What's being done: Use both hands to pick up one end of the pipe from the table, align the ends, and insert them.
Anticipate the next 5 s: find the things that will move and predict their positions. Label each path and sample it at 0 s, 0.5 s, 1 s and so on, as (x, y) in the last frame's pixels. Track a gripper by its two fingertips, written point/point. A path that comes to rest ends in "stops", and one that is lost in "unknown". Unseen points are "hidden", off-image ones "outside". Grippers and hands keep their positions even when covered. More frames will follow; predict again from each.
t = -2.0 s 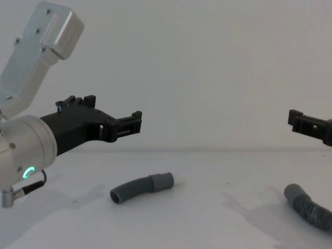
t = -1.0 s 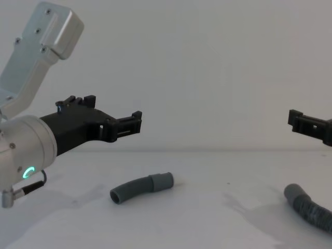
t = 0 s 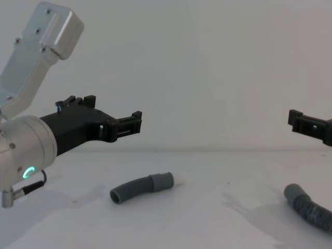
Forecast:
robot's left gripper: (95, 100)/(138, 117) (96, 100)/(139, 117) (126, 99)/(168, 118) (144, 116)/(182, 137) (124, 135)/(156, 158) (121, 146)/(150, 169) (131, 158)/(158, 180) (137, 164)/(163, 185) (146, 162)/(172, 183) (148, 161)/(174, 182) (146, 170)/(171, 190)
robot's right gripper: (292, 113)/outside (292, 113)/outside (289, 119)/(331, 106) (288, 129)/(324, 111) (290, 143)/(325, 124) (300, 153)/outside (302, 162)/outside (302, 170)/outside (293, 186)/(328, 169) (289, 201)/(323, 182) (286, 207)/(320, 188)

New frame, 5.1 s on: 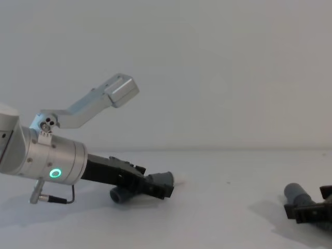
gray corrugated hose: (312, 211) (312, 211) (310, 211) (308, 211) (306, 211) stops
robot's left gripper: (145, 173)/(170, 192) (143, 179)/(169, 198) (142, 180)/(167, 199) (141, 180)/(167, 199) (141, 180)/(166, 199) (143, 181)/(165, 198) (144, 182)/(164, 197) (145, 183)/(163, 196) (146, 184)/(161, 195) (147, 185)/(160, 194) (148, 185)/(158, 193)
robot's right gripper: (286, 207)/(320, 188) (287, 212)/(321, 192) (289, 213)/(319, 196) (298, 209)/(312, 201) (305, 206)/(309, 204) stops

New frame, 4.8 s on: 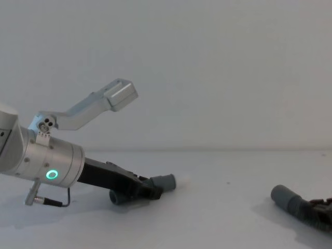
gray hose with white connector: (146, 187) (146, 187) (146, 187) (149, 181) (157, 167) (163, 155) (164, 154) stops
gray corrugated hose: (305, 211) (305, 211) (305, 211) (305, 202) (306, 181) (306, 163) (303, 161) (300, 158) (288, 176) (262, 197) (247, 191)
robot's left gripper: (148, 185)/(159, 194) (148, 186)/(158, 193) (148, 186)/(157, 193) (149, 182)/(158, 189) (159, 160)/(166, 169) (169, 152)/(172, 164) (171, 150)/(171, 163) stops
robot's right gripper: (305, 206)/(309, 204) (305, 206)/(309, 204) (305, 206)/(309, 204) (305, 206)/(309, 204) (307, 184)/(311, 182) (312, 158)/(316, 155) (317, 146)/(320, 141) (313, 152)/(315, 145) (297, 176)/(298, 169) (264, 206)/(263, 199) (247, 192)/(246, 186)

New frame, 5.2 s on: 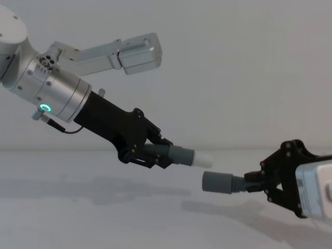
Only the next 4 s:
gray corrugated hose: (244, 184) (251, 183) (254, 176) (251, 172) (248, 167) (246, 162) (243, 161) stops
robot's right gripper: (247, 186)/(246, 180) (255, 184)/(253, 178) (257, 178)/(256, 172) (256, 170)/(254, 164) (253, 166)/(252, 159) (248, 163)/(247, 157) (246, 161)/(245, 155) stops

